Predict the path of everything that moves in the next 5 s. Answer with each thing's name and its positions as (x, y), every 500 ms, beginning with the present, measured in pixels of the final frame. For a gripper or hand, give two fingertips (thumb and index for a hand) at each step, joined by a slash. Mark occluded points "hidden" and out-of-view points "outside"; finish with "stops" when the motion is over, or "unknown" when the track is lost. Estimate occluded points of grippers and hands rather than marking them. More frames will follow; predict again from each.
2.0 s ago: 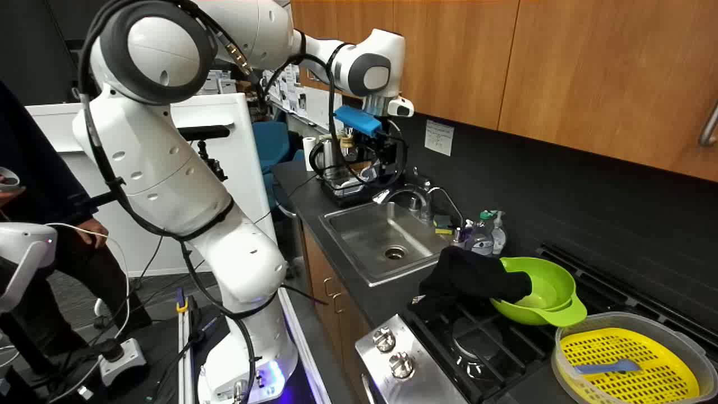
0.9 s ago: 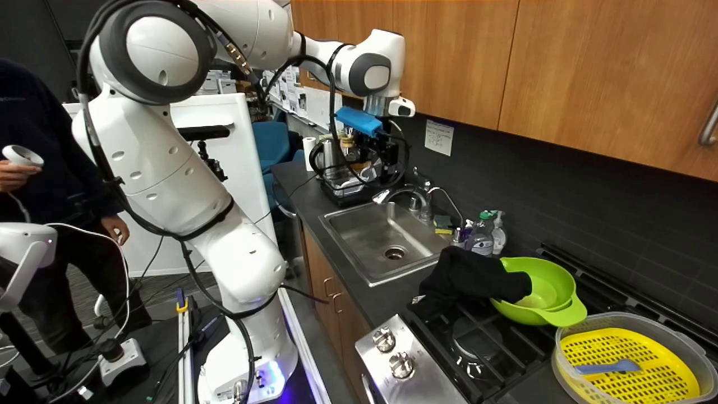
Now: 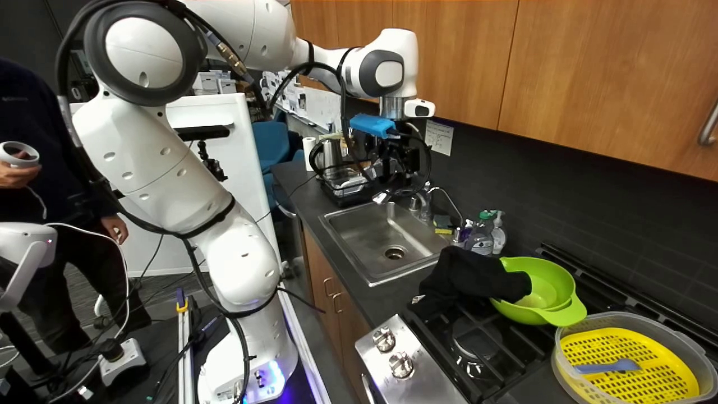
white VR controller: (18, 158) (33, 161) (31, 178) (28, 195) (19, 197) (22, 198) (32, 202) (42, 205) (34, 208) (25, 210) (16, 212)
hand on the left: (22, 157)/(40, 168) (35, 163)/(60, 174) (34, 178)/(55, 190) (33, 193)/(47, 206) (25, 193)/(37, 208) (28, 195)/(39, 209) (38, 199)/(51, 212) (49, 204)/(62, 214) (41, 206)/(53, 217) (32, 208)/(42, 220) (22, 210)/(31, 222)
hand on the right: (114, 240)/(121, 245) (114, 240)/(121, 245) (114, 240)/(120, 244) (113, 239)/(119, 244) (113, 238)/(119, 243) (112, 235)/(118, 240) (111, 231)/(118, 236) (109, 227)/(117, 231) stops
gripper: (406, 185)/(387, 176) (406, 185)/(387, 176) (424, 195)/(406, 186) (422, 213)/(408, 199) (394, 229)/(383, 217) (399, 232)/(387, 217) (430, 243)/(415, 232) (436, 239)/(421, 228) (434, 240)/(419, 228) (443, 259)/(428, 246) (437, 256)/(424, 241)

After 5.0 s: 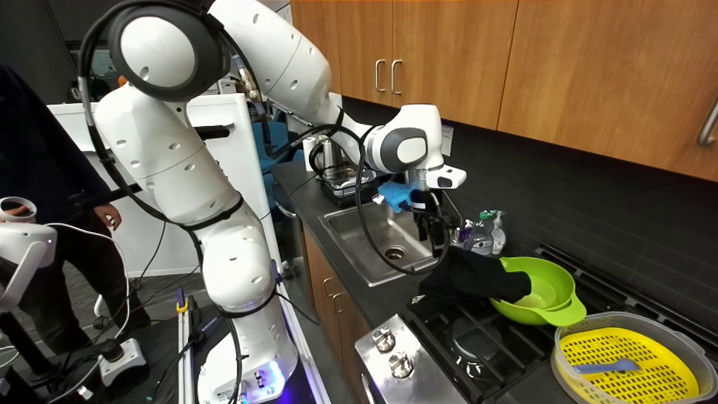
black cloth: (467, 279) (467, 279) (467, 279) (467, 279) (467, 279) (467, 279) (469, 280) (470, 275) (473, 264) (487, 258) (497, 256)
white VR controller: (16, 212) (28, 224) (48, 229) (40, 226) (33, 225) (33, 223) (27, 217) (13, 195) (0, 169) hidden hidden
hand on the left: (22, 210)/(31, 222) (32, 222)/(42, 234) (54, 229)/(70, 238) outside outside (36, 221)/(46, 227) (32, 215)/(40, 225) (28, 208)/(34, 220) outside outside outside
gripper: (437, 256)/(424, 241) (428, 259)/(416, 243) (425, 271)/(412, 255) (444, 262)/(428, 251) (466, 264)/(448, 255) (462, 269)/(446, 259) (456, 267)/(451, 264) (461, 258)/(460, 257) (485, 217)/(484, 216) (498, 205)/(497, 204) (507, 184)/(506, 184)

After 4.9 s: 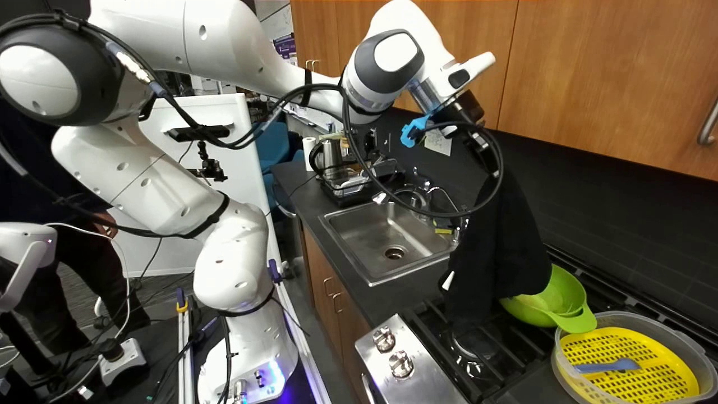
black cloth: (497, 254) (500, 269) (503, 284) (501, 291) (490, 280) (479, 271) (486, 282) (497, 299) (508, 315) (480, 357) (480, 357)
white VR controller: hidden hidden hidden hidden (13, 148) hidden hidden hidden hidden hidden (28, 175)
hand on the left: outside outside outside outside (22, 149)/(24, 162) outside outside outside outside outside (37, 172)/(46, 189)
hand on the right: (102, 233)/(110, 238) (101, 233)/(109, 237) (100, 232)/(108, 237) (100, 231)/(108, 237) (101, 231)/(109, 237) (104, 229)/(112, 235) (104, 230)/(112, 235) (104, 230)/(111, 236) (103, 231)/(111, 237) (106, 231)/(113, 237) (126, 228)/(132, 233)
gripper: (507, 187)/(505, 186) (509, 182)/(508, 181) (511, 194)/(511, 193) (522, 216)/(522, 216) (477, 169)/(477, 169) (467, 172)/(466, 172) (510, 202)/(509, 202) (521, 216)/(521, 216) (525, 223)/(525, 222) (523, 238)/(522, 236) (520, 244)/(518, 238)

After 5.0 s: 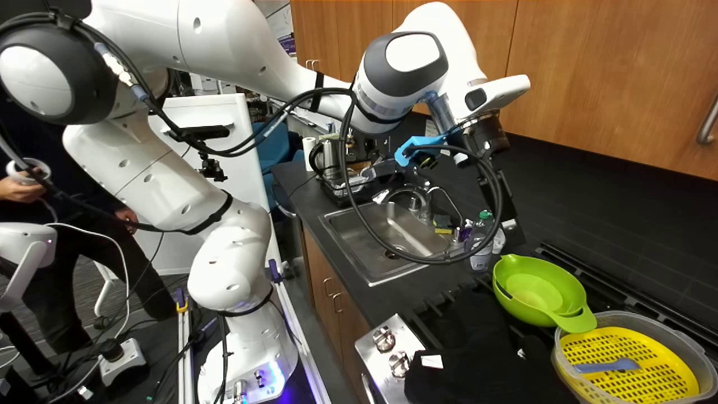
white VR controller: (28, 175) (96, 172) (105, 178) (98, 181) (90, 181) (82, 180) (83, 186) (93, 188) (86, 165) (92, 172) (96, 178)
hand on the left: (37, 172)/(46, 189) (95, 173)/(102, 186) (104, 177)/(109, 189) (100, 179)/(109, 187) (94, 177)/(101, 189) (88, 175)/(93, 192) (90, 182)/(86, 196) (98, 184)/(105, 193) (94, 164)/(103, 175) (101, 170)/(108, 183) (106, 176)/(112, 189)
hand on the right: (126, 228)/(132, 233) outside outside outside outside outside outside outside (186, 224)/(193, 229) outside outside
gripper: (520, 244)/(518, 238) (520, 244)/(518, 238) (521, 257)/(523, 251) (519, 285)/(527, 282) (517, 284)/(525, 280) (508, 330)/(507, 315) (484, 373)/(480, 341) (482, 362)/(477, 324) (495, 368)/(489, 331) stops

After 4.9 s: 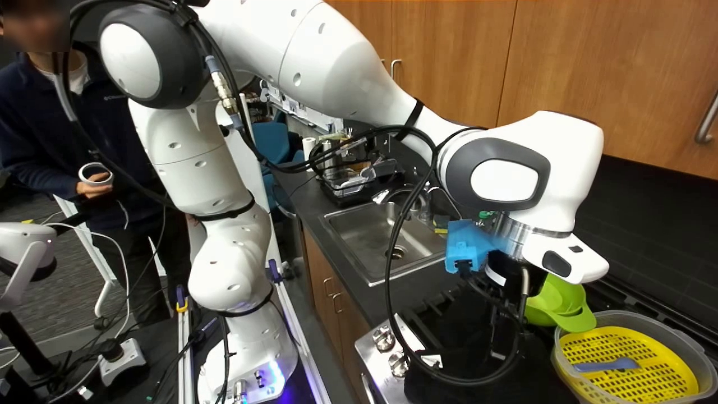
white VR controller: (95, 177) (96, 179) (96, 183) (105, 192) (107, 193) (113, 194) (120, 195) (123, 198) (116, 196) (109, 199) (109, 199)
hand on the left: (105, 175)/(112, 189) (106, 177)/(113, 190) (108, 181)/(112, 192) (113, 189)/(121, 201) (115, 190)/(123, 202) (116, 189)/(128, 203) (122, 190)/(134, 206) (128, 195)/(139, 207) (119, 195)/(133, 205) (112, 198)/(126, 208) (113, 199)/(126, 208)
gripper: (491, 365)/(486, 327) (494, 365)/(489, 325) (493, 373)/(488, 331) (489, 378)/(484, 336) (476, 380)/(470, 338) (474, 382)/(467, 339) (474, 382)/(466, 339) (495, 387)/(484, 343) (534, 392)/(518, 346) (532, 394)/(517, 348) (528, 397)/(513, 351)

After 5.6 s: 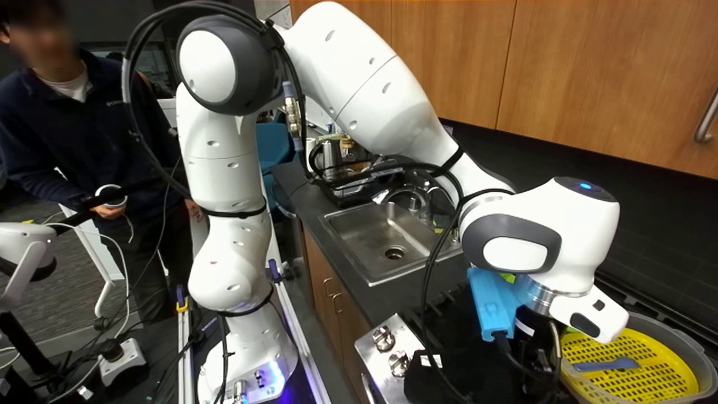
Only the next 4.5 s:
black cloth: (480, 357) (483, 357) (496, 358) (503, 357) (511, 356) (515, 353) (512, 346) (508, 338) (496, 330) (486, 322)
white VR controller: (110, 200) (107, 187) (118, 173) (119, 166) (120, 159) (122, 153) (126, 149) (130, 145) hidden hidden
hand on the left: (113, 200)/(126, 209) (116, 184)/(122, 200) (126, 169)/(133, 182) (126, 164)/(133, 177) (126, 158)/(133, 173) (126, 153)/(134, 168) (129, 149)/(137, 163) (131, 145)/(140, 157) (125, 145)/(132, 157) (119, 146)/(126, 157)
gripper: (523, 396)/(511, 358) (516, 386)/(512, 375) (541, 369)/(539, 366) (557, 347)/(555, 343) (557, 341)/(555, 337) (551, 312)/(549, 309) (542, 286)/(540, 283) (526, 271)/(524, 269) (503, 254)/(501, 253) (488, 244)/(486, 243)

